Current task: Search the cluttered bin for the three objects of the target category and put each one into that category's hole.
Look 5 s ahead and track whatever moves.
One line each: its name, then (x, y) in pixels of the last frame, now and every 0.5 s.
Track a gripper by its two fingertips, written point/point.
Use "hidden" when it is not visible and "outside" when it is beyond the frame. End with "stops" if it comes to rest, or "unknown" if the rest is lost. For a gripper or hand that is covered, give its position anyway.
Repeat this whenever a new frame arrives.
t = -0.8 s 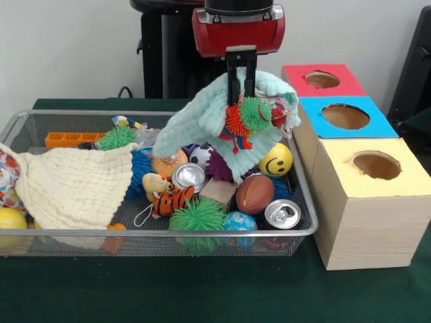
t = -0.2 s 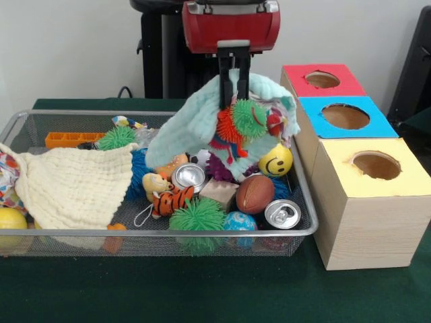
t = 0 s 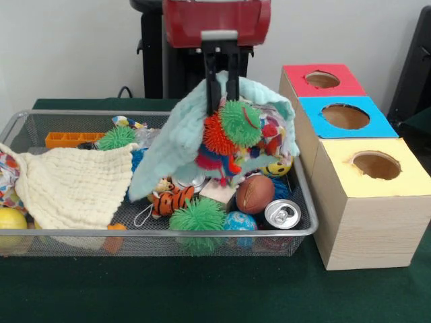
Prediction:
mint green cloth: (215, 130) (198, 129) (198, 132) (221, 137) (246, 140) (257, 146) (237, 151) (225, 156) (225, 155) (228, 148) (231, 139)
multicolored spiky caterpillar toy: (228, 135) (216, 121) (225, 113) (258, 113) (283, 121) (284, 139) (247, 158) (229, 169) (229, 168) (230, 156) (232, 141)
colorful patterned cloth: (264, 136) (258, 134) (267, 134) (293, 135) (313, 139) (311, 146) (273, 151) (253, 162) (255, 161) (259, 151) (264, 138)
gripper: (218, 116)/(218, 116) (162, 74)/(162, 74) (217, 80)/(217, 80) (246, 80)/(246, 80) (283, 80)/(283, 80) (282, 122)/(282, 122) (240, 145)/(240, 145) (217, 163)/(217, 163) (226, 156)/(226, 156) (222, 145)/(222, 145) (226, 126)/(226, 126)

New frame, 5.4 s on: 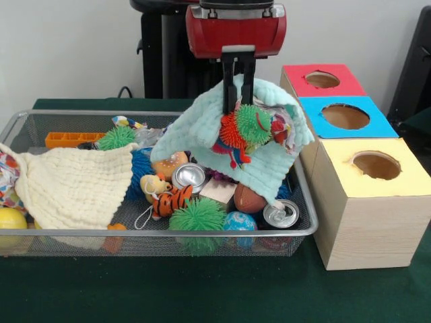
mint green cloth: (238, 133) (238, 134) (237, 142) (242, 146) (246, 143) (255, 124) (258, 110) (260, 109) (262, 104) (257, 101) (253, 108)
multicolored spiky caterpillar toy: (241, 131) (241, 133) (242, 145) (257, 153) (259, 147) (267, 122) (271, 110) (273, 108) (272, 97) (261, 91) (253, 104)
colorful patterned cloth: (274, 129) (275, 131) (275, 141) (288, 150) (291, 144) (297, 120) (299, 109) (300, 106) (298, 96) (286, 91) (280, 101)
gripper: (235, 115)/(235, 115) (235, 118)/(235, 118) (236, 129)/(236, 129) (248, 138)/(248, 138) (251, 130)/(251, 130) (260, 103)/(260, 103) (263, 94)/(263, 94) (266, 94)/(266, 94) (270, 81)/(270, 81) (255, 75)/(255, 75) (248, 91)/(248, 91)

